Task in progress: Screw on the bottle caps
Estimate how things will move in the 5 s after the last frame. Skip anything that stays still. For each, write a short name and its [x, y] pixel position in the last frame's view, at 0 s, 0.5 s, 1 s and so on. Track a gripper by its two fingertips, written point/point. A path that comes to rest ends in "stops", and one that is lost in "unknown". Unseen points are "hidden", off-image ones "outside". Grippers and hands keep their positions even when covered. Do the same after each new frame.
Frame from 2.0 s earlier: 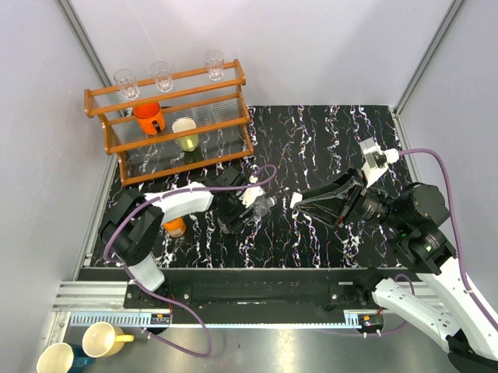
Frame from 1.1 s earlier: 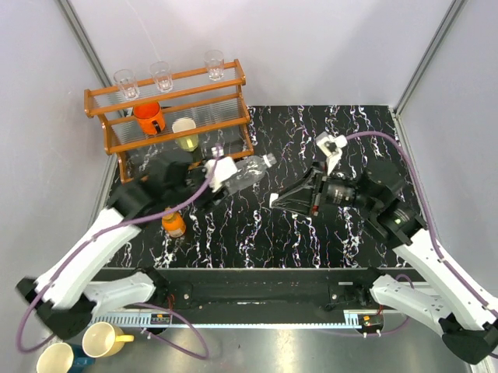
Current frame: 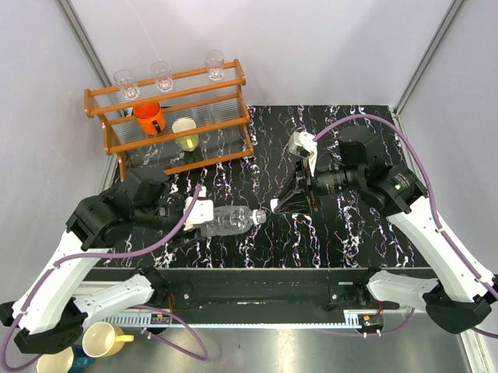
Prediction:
clear plastic bottle: [229, 221] [232, 218] [232, 216] [230, 215] [229, 212] [230, 208] [226, 205] [224, 203] [225, 197] [226, 186] [206, 182]
white and blue bottle cap: [275, 205] [270, 211] [269, 210] [267, 208] [265, 204] [262, 200] [258, 198] [255, 198] [255, 189] [257, 171] [231, 151]
robot's left gripper: [205, 218]/[206, 238] [211, 216]/[212, 235] [213, 215]/[214, 234] [212, 216]/[213, 235] [210, 214]/[212, 233] [207, 207]/[210, 226] [201, 204]/[206, 222] [197, 198]/[201, 217] [196, 198]/[200, 217] [205, 186]/[213, 204] [209, 182]/[218, 202]
robot's right gripper: [275, 208]/[275, 200] [272, 215]/[272, 207] [272, 213]/[271, 205] [268, 212]/[268, 204] [265, 209]/[264, 201] [264, 202]/[266, 196] [258, 199]/[260, 195] [256, 198]/[258, 197] [254, 197]/[257, 198] [253, 196]/[260, 198] [279, 210]/[285, 181]

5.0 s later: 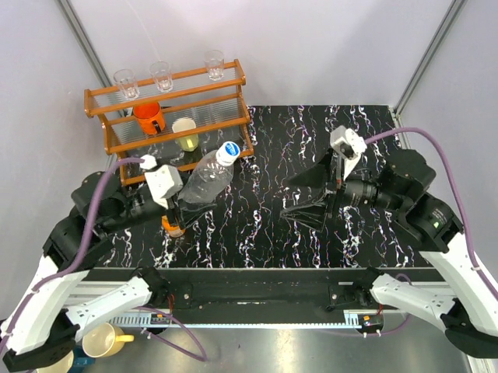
clear plastic bottle: [205, 182] [222, 186] [219, 204] [223, 202] [227, 200] [226, 201] [223, 197] [218, 184] [210, 173] [206, 169] [207, 176]
white and blue bottle cap: [230, 151] [233, 146] [223, 164] [228, 164] [233, 162] [232, 166] [227, 163] [217, 148] [199, 137] [199, 136] [195, 143]
robot's left gripper: [209, 182]/[218, 202] [235, 198]/[236, 217] [238, 213]/[233, 233] [245, 213]/[241, 231] [244, 210]/[240, 229] [242, 209]/[238, 229] [240, 204]/[238, 224] [235, 188]/[239, 205] [224, 176]/[233, 190] [215, 174]/[227, 186] [221, 174]/[230, 189]
robot's right gripper: [279, 209]/[285, 180] [256, 177]/[251, 131] [251, 177]/[228, 135] [246, 186]/[216, 149] [241, 184]/[219, 159] [238, 181]/[223, 163] [229, 172]/[221, 161] [220, 153]/[217, 142] [196, 143]/[199, 134] [190, 155]/[208, 133] [216, 175]/[232, 140]

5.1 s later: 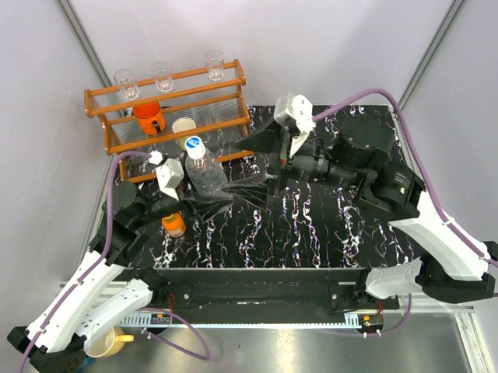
clear plastic bottle: [208, 177] [223, 215] [226, 216] [226, 217] [225, 216] [225, 212] [224, 210] [223, 209] [223, 209] [224, 208] [223, 195]
white and blue bottle cap: [194, 145] [217, 175] [222, 179] [221, 180] [219, 180] [219, 174] [218, 172] [217, 172] [217, 172] [219, 173] [219, 159]
robot's left gripper: [228, 181]/[234, 198] [245, 224]/[238, 243] [246, 225]/[240, 244] [247, 225]/[240, 244] [246, 225]/[240, 244] [245, 218]/[241, 237] [244, 215]/[241, 234] [244, 215]/[241, 234] [244, 215]/[240, 234] [244, 215]/[241, 234] [240, 202]/[242, 220]
robot's right gripper: [222, 183]/[233, 144] [226, 200]/[210, 159] [225, 201]/[204, 172] [223, 195]/[204, 170] [214, 187]/[203, 171] [211, 188]/[203, 176] [217, 193]/[204, 173] [217, 188]/[206, 171] [218, 188]/[206, 169] [215, 182]/[208, 172] [212, 171]/[209, 160]

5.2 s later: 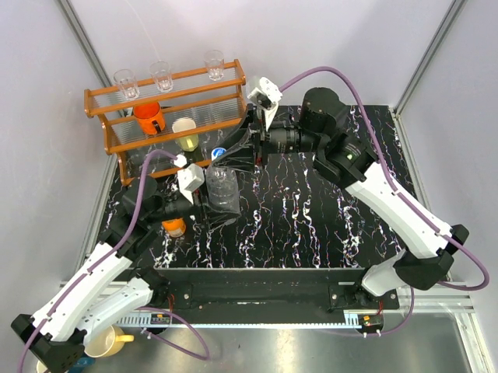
clear plastic bottle: [223, 191] [212, 173] [212, 177] [223, 195] [230, 210] [230, 214] [230, 215] [229, 213] [227, 198] [222, 187] [218, 178]
white and blue bottle cap: [219, 155] [209, 139] [205, 141] [216, 157] [228, 170] [228, 174] [228, 176] [226, 176] [223, 161] [218, 151] [215, 144]
robot's left gripper: [236, 195]/[241, 211] [218, 179]/[229, 190] [221, 177]/[232, 190] [244, 206]/[243, 224] [249, 220]/[244, 238] [249, 222]/[243, 240] [248, 223]/[243, 241] [248, 223]/[242, 242] [243, 201]/[245, 218] [225, 182]/[235, 194] [231, 187]/[238, 201]
robot's right gripper: [212, 162]/[212, 152] [199, 140]/[207, 134] [201, 160]/[227, 140] [241, 197]/[236, 156] [226, 192]/[215, 161] [229, 193]/[211, 169] [227, 191]/[212, 173] [223, 185]/[215, 176] [217, 162]/[216, 153] [211, 143]/[218, 137] [216, 149]/[239, 130]

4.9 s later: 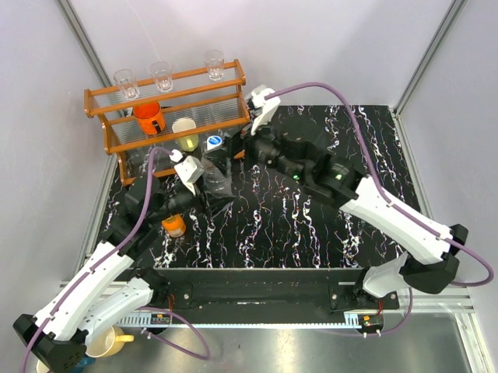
clear plastic bottle: [217, 176] [223, 196] [229, 213] [229, 212] [228, 210] [228, 208] [221, 188] [219, 184] [220, 195] [222, 208] [223, 221]
white and blue bottle cap: [214, 142] [224, 161] [233, 177] [232, 176] [231, 173] [230, 171] [218, 152] [213, 147] [214, 157] [217, 170] [223, 185]
robot's left gripper: [227, 183]/[236, 196] [243, 219]/[239, 237] [245, 225]/[239, 243] [245, 224]/[240, 241] [245, 222]/[240, 240] [244, 216]/[240, 234] [239, 194]/[242, 209] [219, 179]/[230, 190] [224, 181]/[233, 194] [242, 223]/[237, 241] [242, 233]/[233, 251]
robot's right gripper: [208, 151]/[233, 133] [248, 189]/[238, 151] [237, 186]/[217, 161] [240, 190]/[221, 170] [235, 185]/[223, 172] [228, 176]/[221, 166] [218, 151]/[218, 142] [200, 139]/[209, 133] [200, 159]/[228, 138] [236, 195]/[231, 152] [228, 198]/[210, 168]

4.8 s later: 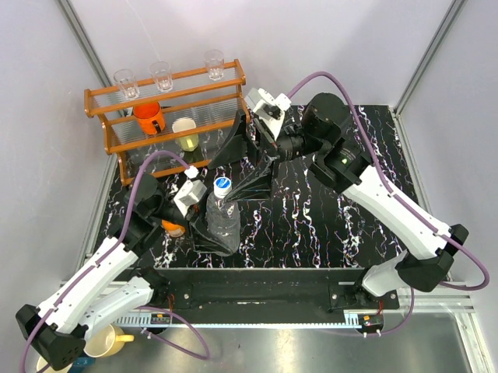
clear plastic bottle: [223, 221] [223, 221] [224, 220] [223, 202] [218, 183] [218, 193] [221, 210] [223, 221] [223, 222] [223, 222] [223, 213]
white and blue bottle cap: [223, 185] [223, 186] [223, 185] [220, 167] [212, 148] [212, 157] [216, 173] [219, 184] [220, 185] [220, 186] [218, 177]
robot's left gripper: [242, 233]/[234, 251] [242, 232]/[234, 250] [243, 229]/[236, 247] [242, 213]/[240, 231] [229, 188]/[237, 202] [225, 186]/[234, 200] [241, 225]/[236, 243] [241, 233]/[234, 250] [242, 233]/[234, 250] [241, 232]/[235, 249] [241, 223]/[236, 241]
robot's right gripper: [224, 198]/[209, 166] [229, 200]/[210, 175] [224, 195]/[213, 181] [216, 179]/[212, 169] [204, 152]/[211, 144] [199, 158]/[227, 140] [237, 205]/[231, 166] [220, 209]/[204, 179] [223, 203]/[206, 181] [219, 197]/[207, 182] [211, 186]/[206, 177]

